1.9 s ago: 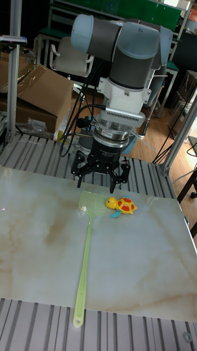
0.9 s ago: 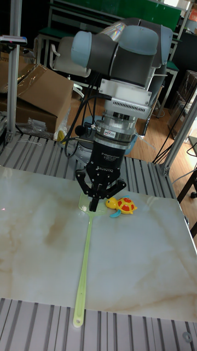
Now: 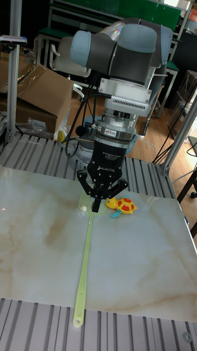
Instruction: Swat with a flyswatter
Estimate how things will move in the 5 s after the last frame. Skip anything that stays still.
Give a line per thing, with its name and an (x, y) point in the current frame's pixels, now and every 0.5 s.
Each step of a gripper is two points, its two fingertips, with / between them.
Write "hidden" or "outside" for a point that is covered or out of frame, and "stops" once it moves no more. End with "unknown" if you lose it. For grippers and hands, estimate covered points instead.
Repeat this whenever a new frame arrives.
black two-finger gripper: (93, 212)/(97, 212) (94, 208)/(97, 209) stops

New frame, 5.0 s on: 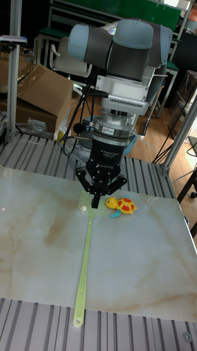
black two-finger gripper: (93, 208)/(96, 208) (93, 208)/(96, 208) (93, 208)/(96, 208) (93, 208)/(96, 208) (92, 208)/(95, 208) (90, 208)/(93, 209) (88, 205)/(91, 206) (86, 199)/(89, 200) (84, 192)/(87, 192) (83, 187)/(86, 188) (84, 188)/(87, 189)

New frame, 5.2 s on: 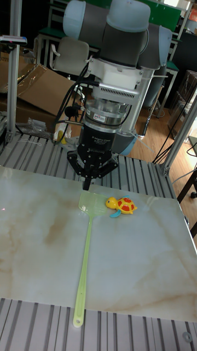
black two-finger gripper: (84, 189)/(87, 190) (88, 197)/(98, 198) (88, 208)/(104, 209) (84, 226)/(100, 227) (79, 242)/(95, 243) (76, 256)/(91, 258) (78, 263)/(92, 266) (79, 271)/(92, 274) (79, 273)/(92, 275) (78, 273)/(91, 276) (79, 278)/(91, 280)

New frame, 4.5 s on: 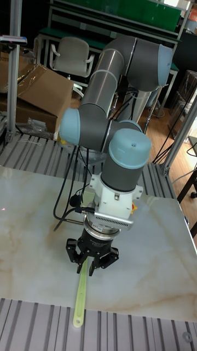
light green flyswatter: (86, 256) (86, 256) (86, 256) (86, 256) (86, 256) (85, 257) (85, 257) (84, 257) stops
black two-finger gripper: (78, 273)/(91, 276) (79, 278)/(91, 280) (79, 282)/(91, 284) (78, 283)/(88, 285) (77, 284)/(87, 285) (77, 285)/(87, 287) (77, 286)/(86, 288) (74, 285)/(87, 286) (72, 283)/(87, 285) (71, 283)/(87, 285) (73, 286)/(88, 287)

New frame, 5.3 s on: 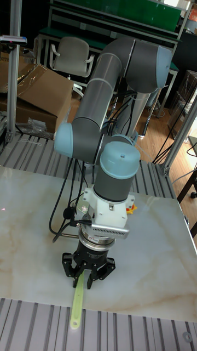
light green flyswatter: (83, 258) (89, 251) (94, 244) (94, 250) (91, 263) (90, 254) (90, 242) (87, 253) (84, 256) (79, 249) (77, 248)
black two-finger gripper: (74, 287)/(89, 289) (84, 281)/(96, 282) (93, 276)/(103, 276) (95, 282)/(105, 281) (96, 294)/(106, 292) (95, 286)/(105, 284) (95, 275)/(105, 273) (94, 284)/(104, 282) (92, 286)/(102, 283) (87, 276)/(98, 273) (83, 272)/(95, 269)

